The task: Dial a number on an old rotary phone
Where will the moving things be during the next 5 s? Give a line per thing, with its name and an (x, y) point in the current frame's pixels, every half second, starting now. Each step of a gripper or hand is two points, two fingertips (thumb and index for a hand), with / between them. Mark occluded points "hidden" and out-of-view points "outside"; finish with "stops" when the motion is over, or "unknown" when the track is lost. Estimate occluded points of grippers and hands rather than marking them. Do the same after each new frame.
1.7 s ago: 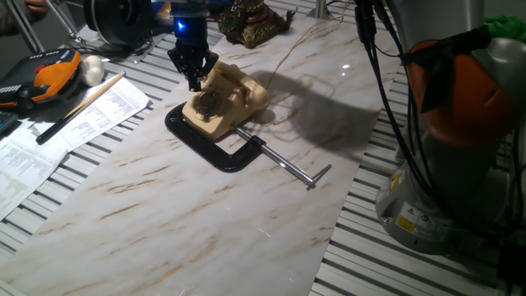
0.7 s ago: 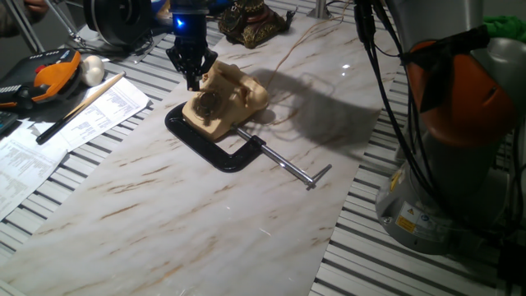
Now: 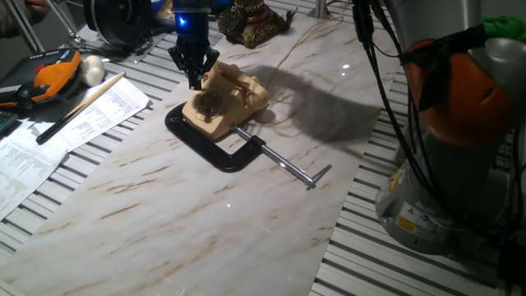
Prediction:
gripper: (193, 87)/(196, 88) (194, 87)/(197, 87) (195, 87)/(198, 87) (196, 88)/(199, 89) (199, 93)/(202, 94) (199, 98)/(202, 99) (199, 98)/(202, 99) (198, 94)/(201, 94) (198, 91)/(201, 92) (199, 93)/(202, 93) (201, 98)/(203, 99)

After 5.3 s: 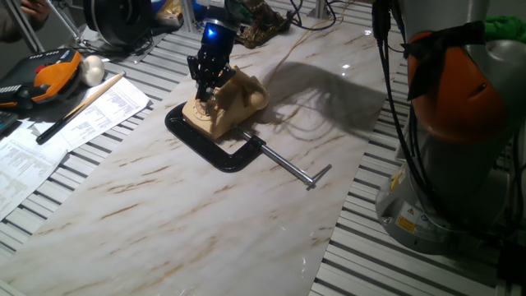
gripper: (199, 99)/(202, 100) (198, 101)/(200, 103) (198, 102)/(200, 103) (197, 98)/(200, 99) (196, 94)/(199, 95) (196, 93)/(199, 94) stops

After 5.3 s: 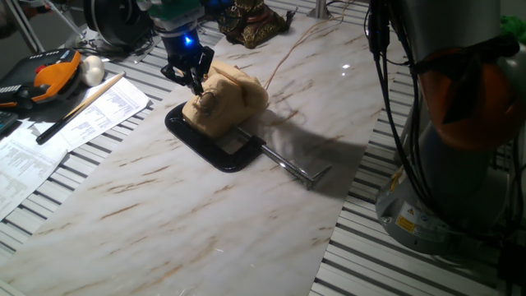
small dialing stick: (197, 90) (194, 86) (191, 81) (183, 74) (177, 67) (177, 67) (177, 67) (173, 70) (175, 68) (177, 66) (178, 64)
human hand: outside outside outside outside (104, 43)/(121, 65) (153, 55)/(167, 62) (159, 52)/(168, 63) (168, 72)/(170, 69) (170, 70)/(172, 68) stops
gripper: (196, 91)/(198, 90) (196, 91)/(198, 89) (189, 83)/(192, 81) (177, 71)/(180, 70) (174, 68)/(177, 67) (175, 66)/(177, 64) (175, 68)/(178, 66) (174, 71)/(182, 66) (174, 71)/(183, 65) (175, 70)/(183, 64) (178, 67)/(181, 65)

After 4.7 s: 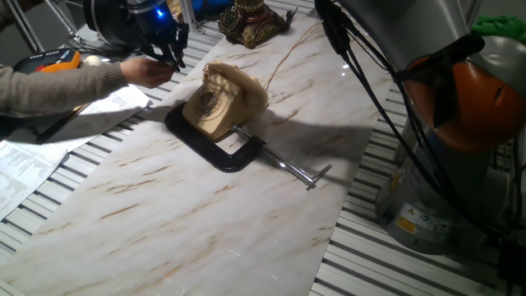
small dialing stick: (178, 65) (178, 64) (184, 62) (190, 64) (192, 70) (193, 77) (194, 81) stops
human hand: (173, 68)/(175, 67) (172, 69)/(176, 67) (66, 64)/(72, 60) outside (41, 2)/(47, 5) (43, 4)/(50, 8) (45, 6)/(53, 11) stops
gripper: (177, 69)/(181, 65) (178, 68)/(181, 66) (183, 66)/(185, 64) (190, 66)/(194, 65) (191, 76)/(194, 75) (192, 83)/(196, 82) (192, 85)/(196, 85) stops

